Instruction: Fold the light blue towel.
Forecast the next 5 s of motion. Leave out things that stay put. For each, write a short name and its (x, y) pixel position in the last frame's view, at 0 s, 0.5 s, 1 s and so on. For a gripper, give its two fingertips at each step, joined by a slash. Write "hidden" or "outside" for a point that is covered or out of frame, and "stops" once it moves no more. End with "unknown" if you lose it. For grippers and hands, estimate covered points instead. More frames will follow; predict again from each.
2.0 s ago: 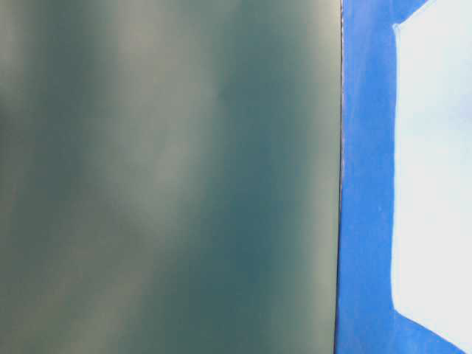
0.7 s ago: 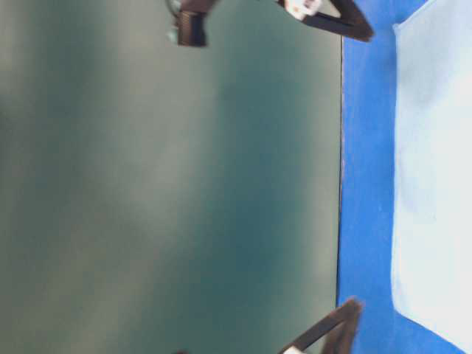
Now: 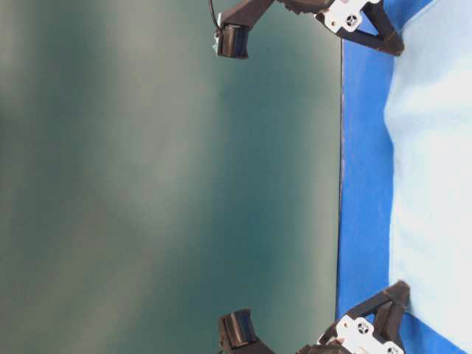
light blue towel: (435, 174) (430, 172) (416, 171) (431, 161) (455, 170) (461, 176) (464, 176) (464, 176) (464, 176) (464, 176) (464, 171)
left gripper: (402, 282)/(407, 287) (384, 291)/(388, 295) (359, 296)/(364, 301) (405, 327)/(410, 333) outside outside outside outside (437, 320)/(469, 344) (431, 316)/(463, 332) (441, 320)/(463, 330)
right gripper: (399, 54)/(403, 49) (384, 45)/(388, 40) (355, 43)/(359, 38) (373, 30)/(377, 24) outside outside outside outside outside outside outside

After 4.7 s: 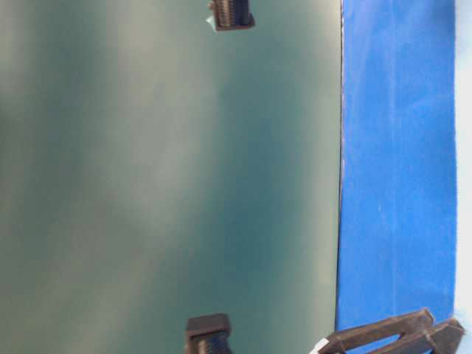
light blue towel: (464, 176) (464, 168) (453, 163) (396, 167) (348, 165) (337, 139) (333, 106) (361, 44) (415, 10) (422, 79) (421, 119)
left gripper: (428, 313)/(459, 326) (450, 325)/(466, 332) (445, 331)/(449, 334) (332, 315)/(336, 319) (241, 286)/(246, 292) (240, 204)/(248, 211) (242, 116)/(251, 123) (254, 3)/(262, 7) outside (448, 104)/(457, 108) (471, 158)/(471, 171)
right gripper: outside outside outside outside outside outside (232, 72)/(236, 67) (239, 77)/(243, 72) outside (302, 131)/(306, 127) (309, 160)/(313, 156)

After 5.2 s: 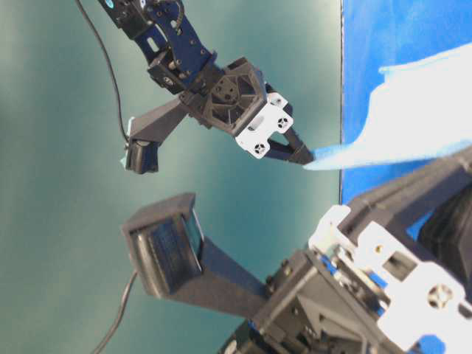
light blue towel: (422, 119) (430, 142) (430, 142) (430, 142) (430, 142) (430, 142) (430, 142) (427, 144) (410, 140) (405, 138) (405, 136)
left gripper: (471, 146)/(471, 162) (465, 165)/(471, 186) (378, 227)/(388, 247) (290, 288)/(304, 309) (262, 304)/(277, 321) (322, 251)/(333, 262) (380, 200)/(387, 204) (389, 207)/(395, 212) (352, 201)/(358, 205) stops
right gripper: (308, 162)/(313, 158) (313, 163)/(319, 158) (295, 105)/(302, 99) (276, 46)/(285, 40) (285, 26)/(294, 19) (335, 62)/(342, 56) (384, 98)/(389, 92) (389, 100)/(393, 95) (357, 96)/(361, 91) (343, 90)/(348, 85) (356, 72)/(360, 66)

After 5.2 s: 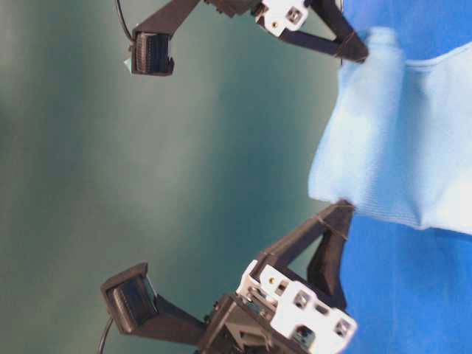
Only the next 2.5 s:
light blue towel: (404, 135) (432, 127) (449, 138) stops
left gripper: (344, 201)/(353, 206) (439, 223)/(446, 229) (471, 247)/(471, 256) (445, 241)/(452, 262) (312, 248)/(348, 279) outside
right gripper: (363, 61)/(367, 55) (418, 47)/(422, 40) (471, 45)/(471, 38) (449, 28)/(452, 19) (339, 10)/(354, 2) outside

